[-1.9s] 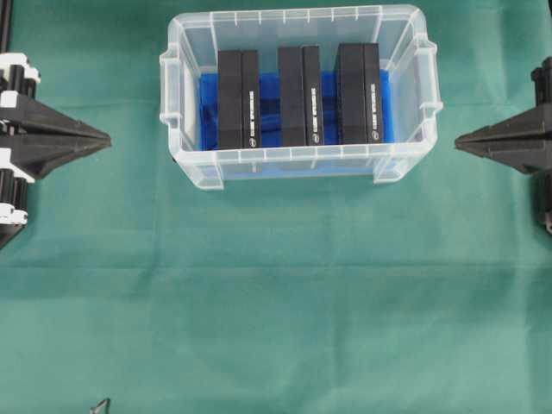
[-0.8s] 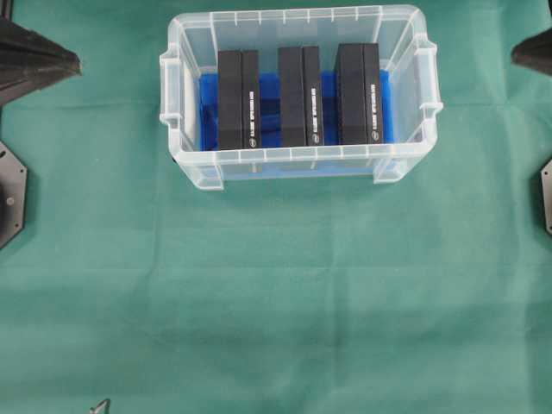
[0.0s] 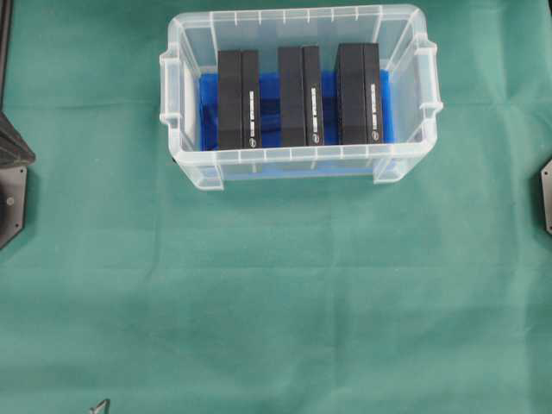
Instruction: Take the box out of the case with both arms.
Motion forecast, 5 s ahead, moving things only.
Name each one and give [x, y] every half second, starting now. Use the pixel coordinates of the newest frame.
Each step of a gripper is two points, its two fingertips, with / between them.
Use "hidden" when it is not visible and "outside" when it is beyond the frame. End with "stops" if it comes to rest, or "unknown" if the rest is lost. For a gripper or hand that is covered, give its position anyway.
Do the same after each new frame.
robot's left gripper: [29, 154]/[29, 160] [30, 156]/[32, 162] [13, 160]/[18, 161] [16, 155]/[21, 156] [21, 82]/[26, 83] [15, 72]/[29, 73] outside/[57, 74] outside/[54, 77] outside/[57, 76] [16, 75]/[88, 70] [83, 64]/[155, 63]
robot's right gripper: outside outside outside outside outside outside [522, 23]/outside [525, 23]/outside [526, 23]/outside [514, 29]/outside [434, 20]/[504, 17]

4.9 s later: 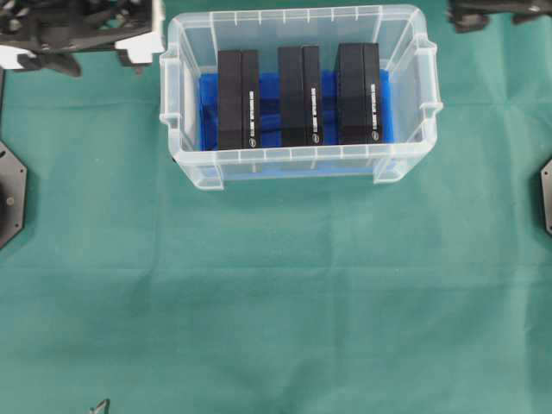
robot's left gripper: [71, 66]/[144, 64] [140, 54]/[212, 55] [192, 53]/[262, 56] [204, 57]/[272, 60] [204, 54]/[272, 57] [208, 51]/[276, 53] stops
robot's right gripper: [453, 22]/[524, 19] [378, 29]/[447, 22] [355, 33]/[424, 26] [351, 35]/[420, 28] [342, 33]/[411, 27] stops

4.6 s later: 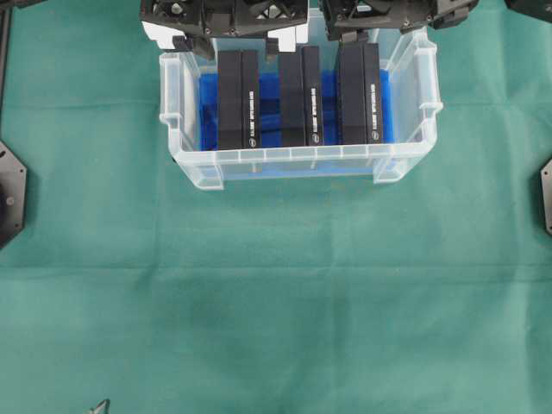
black box: [240, 108] [240, 108] [240, 108] [240, 108] [241, 108] [242, 108] [241, 108] [239, 108] [238, 108] [230, 106] [226, 102]
black box: [358, 103] [358, 103] [358, 103] [358, 103] [356, 103] [354, 103] [354, 103] [357, 103] [359, 103] [365, 102] [370, 97]
robot's left gripper: [208, 50]/[275, 53] [205, 52]/[272, 55] [200, 76]/[262, 78] [211, 86]/[270, 87] [210, 97]/[266, 99] [209, 102]/[264, 103] [208, 104]/[263, 106] [209, 107]/[253, 108] [209, 107]/[252, 107] [213, 105]/[257, 104] [207, 93]/[254, 93]
robot's right gripper: [342, 36]/[410, 29] [343, 39]/[411, 32] [338, 62]/[403, 56] [332, 80]/[393, 75] [334, 92]/[394, 85] [333, 98]/[391, 91] [333, 99]/[391, 92] [343, 98]/[386, 94] [344, 97]/[386, 93] [344, 97]/[386, 93] [347, 79]/[392, 76]

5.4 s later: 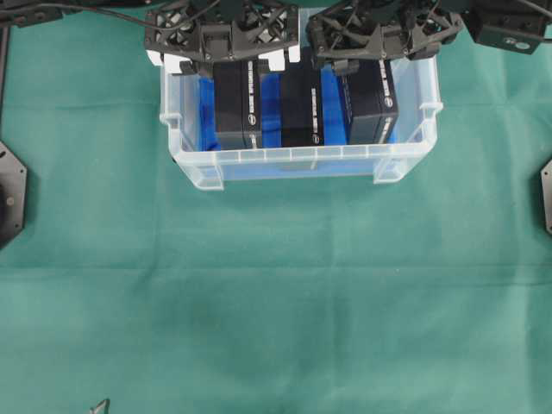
black box: [237, 91] [234, 68] [223, 52] [218, 47] [218, 48] [218, 48] [218, 48] [219, 51] [220, 73] [219, 121] [217, 195]
black box: [367, 85] [371, 59] [375, 28] [377, 16] [377, 16] [377, 16] [376, 18] [376, 23] [379, 48] [382, 97] [390, 175]
robot's left gripper: [213, 71]/[263, 70] [205, 38]/[261, 36] [192, 17]/[252, 13] [186, 16]/[247, 14] [186, 17]/[248, 14] [186, 17]/[248, 14] [186, 17]/[248, 15] [187, 20]/[248, 18] [187, 34]/[249, 34] [190, 103]/[254, 102] [182, 196]/[248, 193]
robot's right gripper: [343, 59]/[390, 55] [345, 21]/[397, 19] outside outside outside outside outside outside [356, 12]/[413, 10] [356, 72]/[415, 64] [364, 167]/[424, 156]

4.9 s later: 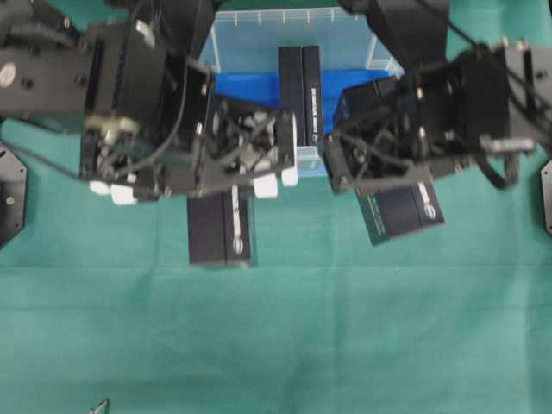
black box: [220, 181] [208, 243] [206, 249] [204, 255] [201, 257] [198, 259] [199, 263] [205, 271] [210, 280] [217, 285] [225, 288]
black box: [388, 160] [396, 227] [399, 235] [402, 243] [402, 245] [400, 245] [395, 250] [383, 261] [372, 271] [369, 272] [371, 267]
robot's left gripper: [185, 181]/[250, 178] [171, 240]/[237, 240] [166, 256]/[232, 256] [165, 255]/[232, 255] [166, 255]/[232, 255] [165, 254]/[231, 255] [168, 264]/[228, 265] [169, 272]/[220, 269] [182, 285]/[228, 283] [191, 289]/[236, 288] [186, 289]/[248, 290]
robot's right gripper: [362, 153]/[421, 141] [373, 218]/[435, 212] [381, 235]/[443, 229] [381, 235]/[443, 229] [381, 235]/[443, 229] [381, 235]/[443, 229] [367, 244]/[425, 237] [354, 258]/[404, 254] [353, 268]/[398, 265] [355, 264]/[400, 260] [351, 263]/[412, 257]

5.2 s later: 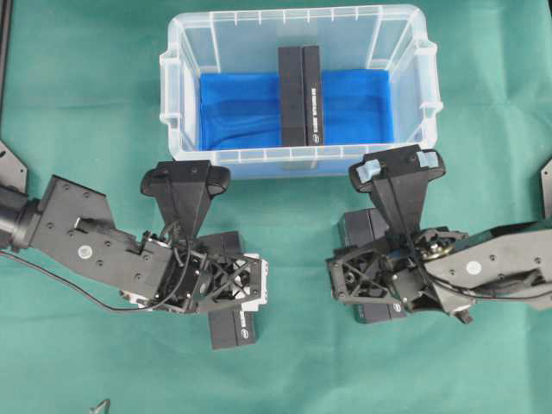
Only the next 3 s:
robot's left gripper: [186, 289]/[248, 290] [195, 291]/[259, 292] [184, 249]/[258, 253] [180, 243]/[255, 248] [179, 243]/[255, 248] [138, 245]/[214, 249] [56, 234]/[131, 234]
robot's right gripper: [351, 263]/[412, 257] [353, 256]/[417, 249] [363, 226]/[436, 217] [363, 221]/[436, 212] [363, 221]/[436, 212] [393, 218]/[466, 208] [467, 195]/[539, 188]

